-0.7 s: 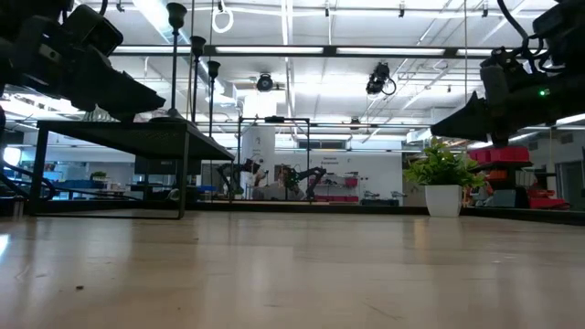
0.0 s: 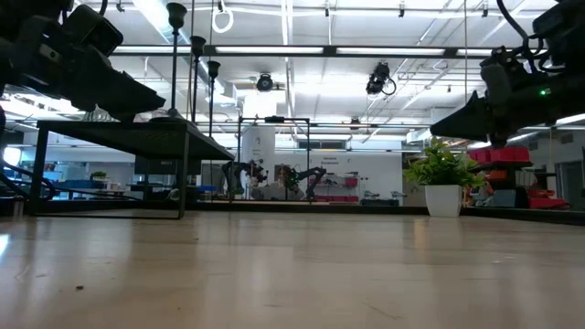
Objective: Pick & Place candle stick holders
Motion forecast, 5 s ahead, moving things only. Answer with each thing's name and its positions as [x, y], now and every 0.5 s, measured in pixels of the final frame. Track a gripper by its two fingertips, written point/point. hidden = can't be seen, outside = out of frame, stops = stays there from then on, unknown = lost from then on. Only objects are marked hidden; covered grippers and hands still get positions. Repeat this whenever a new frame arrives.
robot's left gripper: [165, 107]/[156, 101] [161, 70]/[152, 60] [152, 35]/[142, 21] [149, 27]/[139, 13] [149, 27]/[139, 13] [148, 26]/[137, 13] [143, 34]/[130, 25] [128, 59]/[110, 51] stops
robot's right gripper: [430, 130]/[430, 130] [434, 102]/[434, 103] [457, 52]/[457, 52] [464, 44]/[464, 45] stops

